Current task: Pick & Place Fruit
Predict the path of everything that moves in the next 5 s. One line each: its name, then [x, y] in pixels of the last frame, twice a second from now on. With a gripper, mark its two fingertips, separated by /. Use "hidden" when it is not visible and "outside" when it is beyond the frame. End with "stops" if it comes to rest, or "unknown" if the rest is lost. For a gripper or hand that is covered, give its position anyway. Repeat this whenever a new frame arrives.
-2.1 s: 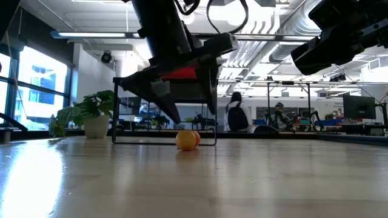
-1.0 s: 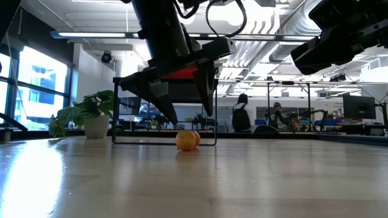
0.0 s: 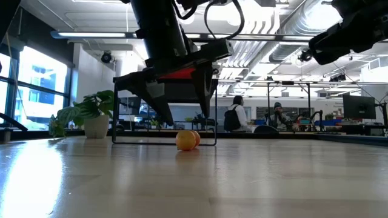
robot's left gripper: [172, 126]/[206, 118] [172, 144]/[206, 140] [173, 146]/[207, 142] [177, 145]/[201, 143] [178, 146]/[199, 144] [178, 146]/[199, 144] [178, 147]/[198, 145] [177, 148]/[198, 146] [181, 149]/[201, 146] stops

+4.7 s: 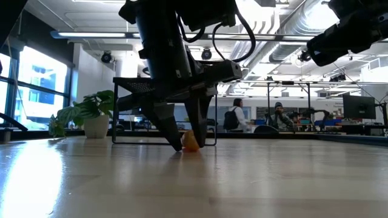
yellow pear: [192, 140] [192, 140] [192, 140] [192, 140] [192, 140] [194, 140] [190, 141] [164, 142] [158, 142] [167, 142] [163, 142]
robot's left gripper: [180, 151]/[201, 148] [182, 147]/[203, 143] [193, 119]/[213, 110] [189, 117]/[210, 109] [192, 120]/[212, 114] [184, 129]/[204, 123] [183, 143]/[204, 139] [183, 150]/[205, 145] [191, 144]/[211, 139] [172, 146]/[191, 141] [167, 146]/[187, 141]
robot's right gripper: [314, 48]/[314, 48] [313, 48]/[313, 48] [313, 48]/[313, 48] [314, 49]/[314, 49] [316, 54]/[316, 54] [316, 53]/[316, 53] [315, 53]/[315, 53] [315, 53]/[315, 53] [315, 53]/[315, 53] [316, 53]/[316, 53] [315, 61]/[315, 61]

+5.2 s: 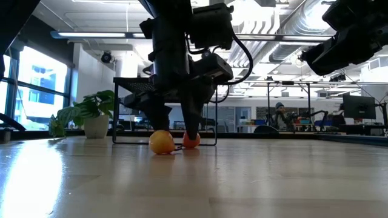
yellow pear: [162, 142] [162, 142] [162, 142] [162, 142] [162, 142] [162, 142] [162, 142] [161, 142] [175, 125] [209, 83] [202, 34]
robot's left gripper: [165, 147]/[190, 141] [144, 147]/[168, 140] [155, 150]/[178, 146] [153, 150]/[176, 146] [153, 150]/[175, 146] [157, 149]/[171, 147] [156, 149]/[170, 146] [156, 149]/[170, 147] [158, 149]/[171, 147] [203, 104]/[217, 94] [204, 27]/[214, 19]

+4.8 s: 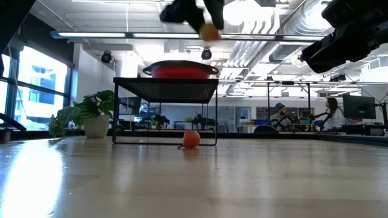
yellow pear: [210, 33] [189, 36] [170, 63] hidden hidden hidden hidden hidden hidden hidden hidden
robot's left gripper: [207, 47]/[219, 38] [187, 39]/[196, 36] [168, 63]/[177, 63] [164, 70]/[172, 70] [161, 70]/[176, 70] [169, 62]/[173, 63] [199, 44]/[199, 44] [217, 17]/[217, 17] [236, 6]/[236, 6] [263, 1]/[263, 1] outside
robot's right gripper: [311, 61]/[311, 61] [311, 61]/[311, 61] [312, 62]/[312, 62] [311, 62]/[311, 62] [312, 62]/[311, 62] [311, 62]/[311, 62] [312, 62]/[312, 63] [312, 63]/[312, 63] [312, 63]/[312, 63] [301, 67]/[301, 67] [295, 61]/[295, 61]

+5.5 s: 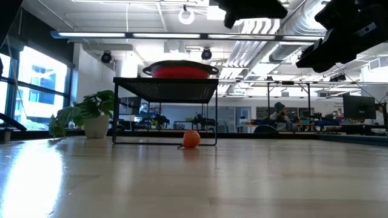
robot's left gripper: [286, 15]/[286, 15] [236, 12]/[236, 11] [184, 24]/[184, 24] [148, 20]/[148, 20] [119, 17]/[119, 17] [110, 14]/[110, 14] [109, 22]/[109, 22] [106, 21]/[106, 21] [106, 21]/[106, 21] [105, 27]/[104, 27] [104, 28]/[104, 28]
robot's right gripper: [297, 65]/[297, 65] [294, 60]/[294, 60] [278, 46]/[278, 46] [264, 35]/[264, 35] [249, 25]/[249, 25] [216, 43]/[216, 43] [195, 73]/[195, 73] [188, 66]/[188, 66] [187, 57]/[187, 57] [173, 75]/[173, 75] [173, 103]/[173, 103]

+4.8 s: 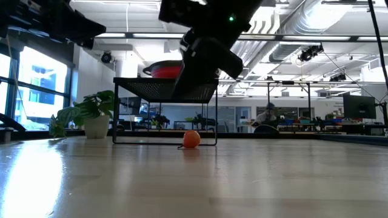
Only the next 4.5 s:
robot's left gripper: [104, 27]/[104, 27] [104, 31]/[103, 31] [103, 35]/[103, 34] [103, 35]/[103, 35] [102, 38]/[102, 38] [100, 43]/[100, 43] [100, 45]/[99, 45] [100, 45]/[99, 45] [98, 48]/[98, 48] [98, 48]/[98, 48]
robot's right gripper: [172, 98]/[172, 98] [175, 105]/[174, 105] [189, 126]/[182, 116] [191, 142]/[184, 129] [198, 137]/[191, 123] [204, 135]/[192, 120] [191, 125]/[186, 118] [183, 125]/[183, 125] [189, 131]/[189, 131] [190, 125]/[190, 125]

